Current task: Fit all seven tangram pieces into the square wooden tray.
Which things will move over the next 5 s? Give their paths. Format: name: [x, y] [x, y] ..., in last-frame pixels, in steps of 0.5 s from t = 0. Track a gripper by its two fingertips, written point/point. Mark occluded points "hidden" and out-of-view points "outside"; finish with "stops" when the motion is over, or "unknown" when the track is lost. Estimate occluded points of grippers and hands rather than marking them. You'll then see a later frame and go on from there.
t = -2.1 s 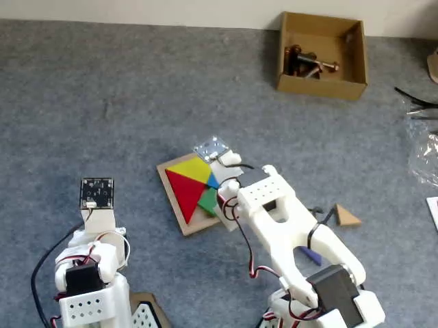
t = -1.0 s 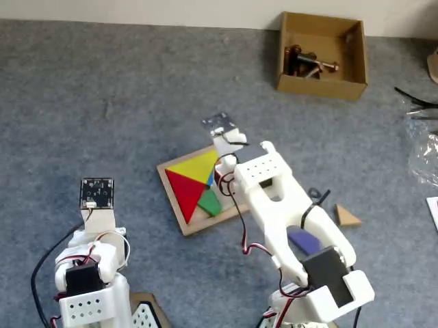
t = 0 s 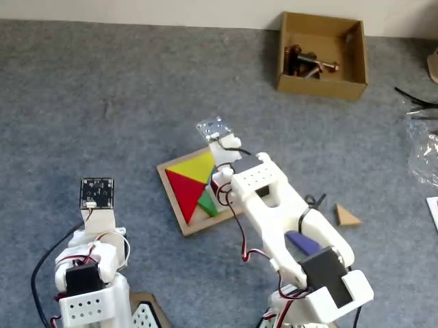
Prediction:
right gripper: [224, 194]/[229, 191] [224, 196]/[229, 193] [214, 212]/[219, 208] [214, 213]/[219, 210] [216, 212]/[221, 208] [230, 204]/[235, 201] [267, 193]/[274, 192] [299, 194]/[307, 193] [312, 212]/[323, 207] [308, 230]/[322, 218] [301, 248]/[317, 233]

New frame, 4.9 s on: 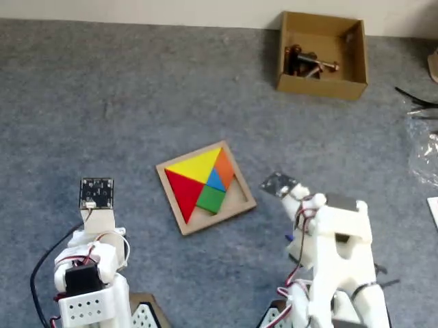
purple triangle piece: [308, 245] [306, 242] hidden hidden [301, 243] [297, 240] [283, 225] [270, 210] [252, 191] [249, 190] [249, 194]
right gripper: [301, 249]/[317, 234] [299, 247]/[315, 232] [298, 247]/[314, 233] [297, 247]/[313, 233] [296, 247]/[311, 234] [291, 244]/[307, 231] [276, 229]/[293, 217] [262, 214]/[279, 204] [244, 196]/[262, 184] [240, 191]/[259, 187] [240, 195]/[259, 192]

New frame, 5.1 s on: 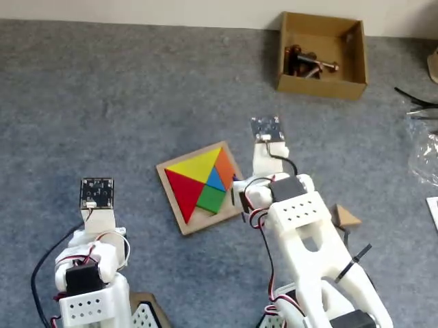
purple triangle piece: [249, 195] [243, 196] [237, 194] [236, 191] [237, 192] [234, 194] stops
right gripper: [240, 195]/[259, 193] [234, 193]/[252, 199] [229, 190]/[246, 200] [228, 186]/[245, 196] [229, 188]/[246, 198] [226, 190]/[243, 200] [221, 191]/[240, 200] [231, 191]/[251, 200] [249, 191]/[270, 198] [267, 191]/[288, 197] [294, 190]/[316, 196]

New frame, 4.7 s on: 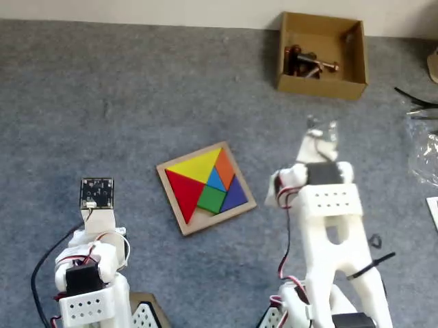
right gripper: [274, 191]/[296, 197] [308, 189]/[329, 195] [322, 190]/[342, 196] [356, 191]/[374, 196] [340, 212]/[359, 210] [340, 216]/[359, 212] [341, 228]/[359, 221] [339, 225]/[356, 215] [339, 223]/[355, 213] stops

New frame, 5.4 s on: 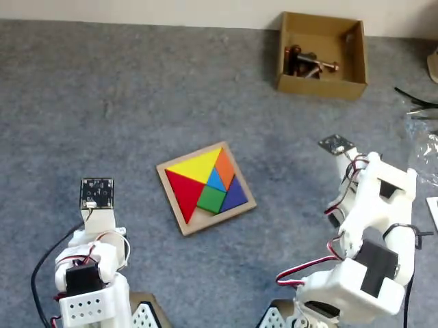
right gripper: [338, 223]/[352, 214] [338, 220]/[350, 212] [328, 222]/[339, 214] [314, 226]/[325, 218] [323, 211]/[335, 203] [332, 210]/[345, 203] [334, 212]/[348, 205] [333, 213]/[348, 206] [334, 220]/[347, 213] [334, 219]/[346, 212] [332, 219]/[343, 212]

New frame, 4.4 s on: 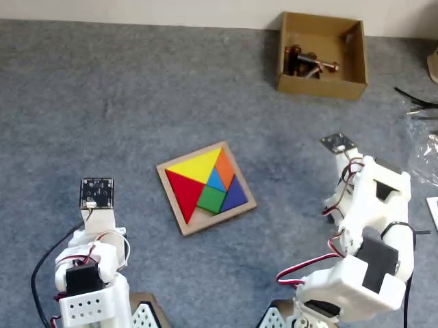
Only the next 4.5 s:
small tan triangle piece: hidden hidden hidden hidden [296, 199] [265, 198] [231, 194] hidden hidden hidden
right gripper: [335, 219]/[346, 213] [332, 219]/[344, 212] [330, 218]/[341, 211] [327, 218]/[339, 210] [299, 203]/[311, 196] [257, 198]/[268, 189] [224, 197]/[233, 187] [211, 214]/[214, 202] [208, 218]/[209, 205] [206, 222]/[208, 209]

